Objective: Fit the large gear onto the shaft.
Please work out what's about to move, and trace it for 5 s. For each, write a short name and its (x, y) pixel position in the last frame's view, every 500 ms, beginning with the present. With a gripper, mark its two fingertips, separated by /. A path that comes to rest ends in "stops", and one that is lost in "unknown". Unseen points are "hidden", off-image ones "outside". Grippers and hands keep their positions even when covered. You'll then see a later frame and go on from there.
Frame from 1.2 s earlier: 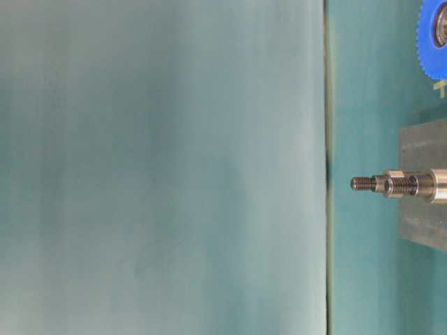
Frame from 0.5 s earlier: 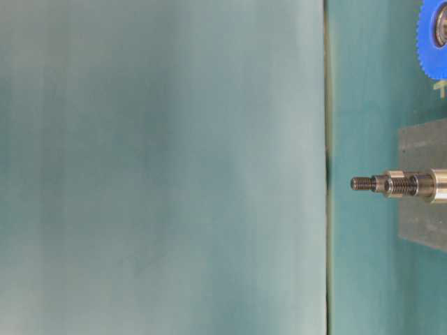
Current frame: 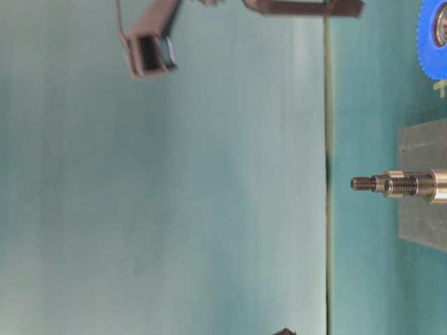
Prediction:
large blue gear: (446, 29) (446, 29) (446, 29) (446, 29) (445, 29) (420, 42) (334, 134) (346, 167) (353, 182) (356, 186) (367, 184)
black robot gripper: (362, 8)/(359, 3) (390, 13)/(386, 6) (418, 17)/(413, 10) (446, 21)/(440, 13) (446, 22)/(441, 15) (417, 37)/(407, 32) (324, 132)/(314, 127) (336, 165)/(326, 159) (344, 181)/(333, 173) (348, 185)/(337, 176) (338, 186)/(324, 174)

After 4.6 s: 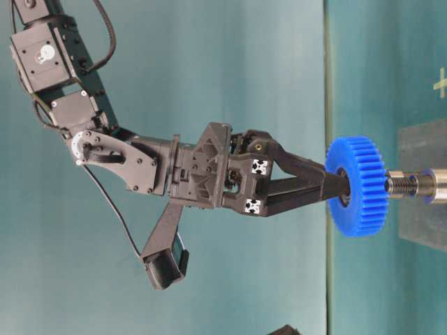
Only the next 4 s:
large blue gear: (357, 186) (370, 184) stops
black robot gripper: (349, 186)/(337, 177) (335, 186)/(321, 174) (345, 184)/(334, 174) (361, 181)/(354, 174) (362, 186)/(357, 181) (356, 196)/(350, 192) (310, 167)/(306, 164) (277, 117)/(275, 114) (265, 82)/(267, 77)

